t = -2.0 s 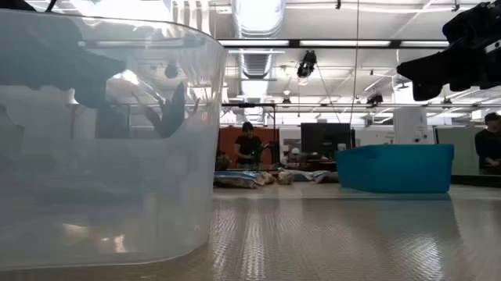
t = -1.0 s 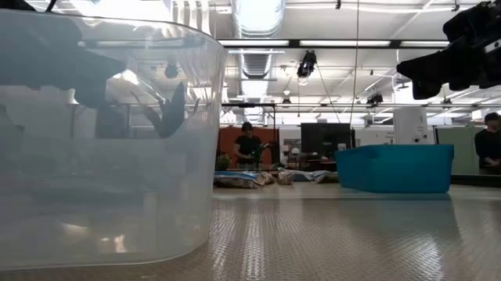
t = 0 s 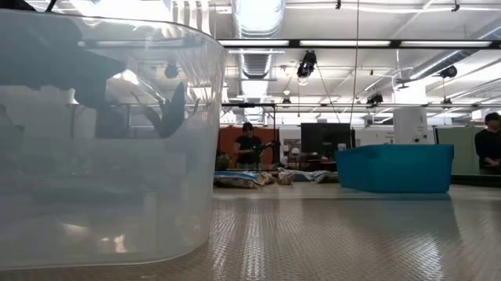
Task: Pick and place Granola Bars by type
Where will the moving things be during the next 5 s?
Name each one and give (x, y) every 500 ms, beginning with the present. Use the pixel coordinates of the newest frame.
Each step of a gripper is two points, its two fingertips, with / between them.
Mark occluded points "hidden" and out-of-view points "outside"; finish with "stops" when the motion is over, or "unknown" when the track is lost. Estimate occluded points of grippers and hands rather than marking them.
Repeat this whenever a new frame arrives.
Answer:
robot's right gripper: outside outside (307, 10)/(302, 12) (304, 70)/(300, 62) (316, 98)/(311, 91) (318, 112)/(313, 109) (323, 129)/(318, 127) (326, 146)/(319, 143) (333, 161)/(324, 157) (337, 172)/(327, 168) (331, 172)/(322, 167)

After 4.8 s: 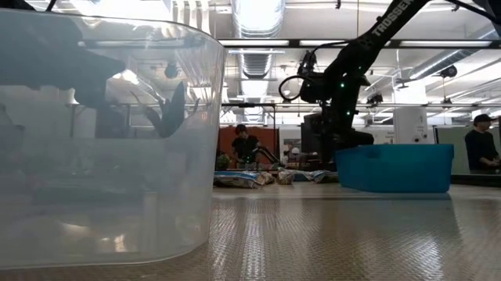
dark green-brown wrapped granola bar: (329, 177) (329, 177) (329, 177) (329, 177) (329, 172) (329, 159) (329, 146) (345, 111) (371, 61) (397, 11) (449, 18)
robot's right gripper: (333, 171)/(324, 167) (329, 172)/(321, 168) (328, 172)/(319, 168) (328, 172)/(319, 168) (328, 177)/(320, 173) (327, 178)/(325, 177) (327, 156)/(327, 156) (317, 101)/(317, 101) (317, 51)/(317, 51) outside outside

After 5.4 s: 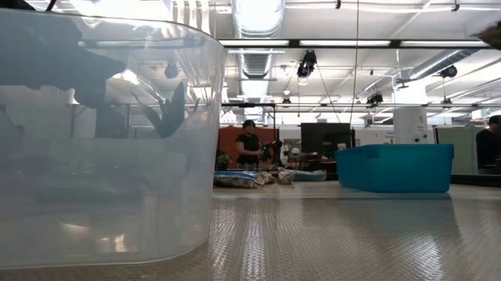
robot's right gripper: outside outside outside outside outside outside outside outside outside (201, 24)/(227, 45) (236, 79)/(260, 86)

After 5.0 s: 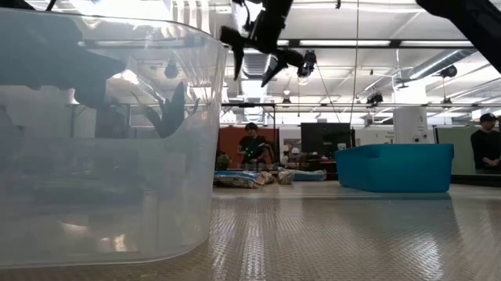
tan wrapped granola bar: (285, 178) (285, 178) (285, 178) (285, 178) (285, 178) (285, 178) (285, 178) (288, 178) (288, 167) (280, 135) (268, 95)
robot's right gripper: (237, 82)/(261, 88) (257, 125)/(281, 125) (269, 154)/(291, 151) (280, 167)/(301, 163) (276, 172)/(298, 169) (274, 178)/(294, 175) (274, 179)/(292, 177) (285, 179)/(293, 178) (289, 168)/(289, 168) (287, 131)/(287, 131) (275, 88)/(275, 88)

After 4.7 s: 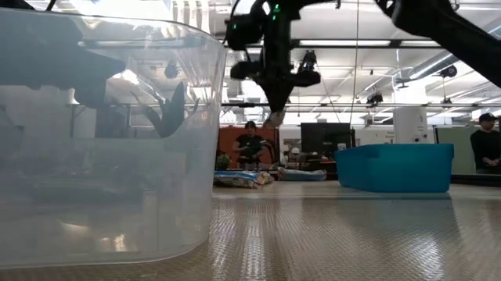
tan wrapped granola bar: (274, 119) (265, 79) (296, 14) (438, 14) (490, 62) hidden hidden hidden hidden hidden hidden
robot's right gripper: (277, 114)/(277, 114) (274, 72)/(274, 72) (318, 11)/(318, 11) (481, 2)/(481, 2) outside outside outside outside outside outside (478, 42)/(455, 54)

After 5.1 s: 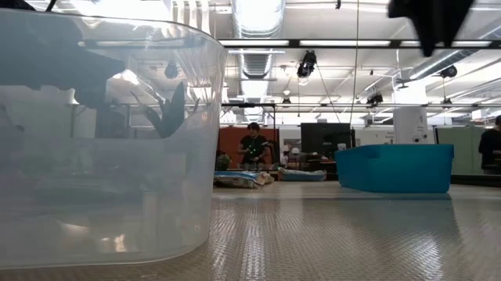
brown and white wrapped granola bar: (263, 178) (263, 178) (263, 178) (263, 178) (263, 178) (263, 178) (263, 178) (265, 172) (268, 161) (270, 150) (273, 112)
robot's right gripper: (441, 48)/(425, 57) (346, 73)/(339, 72) (283, 75)/(274, 67) (270, 105)/(260, 97) (274, 144)/(264, 138) (275, 168)/(263, 163) (270, 177)/(258, 172) (268, 182)/(257, 177) (266, 180)/(265, 180) (275, 165)/(275, 165) (264, 107)/(264, 107)

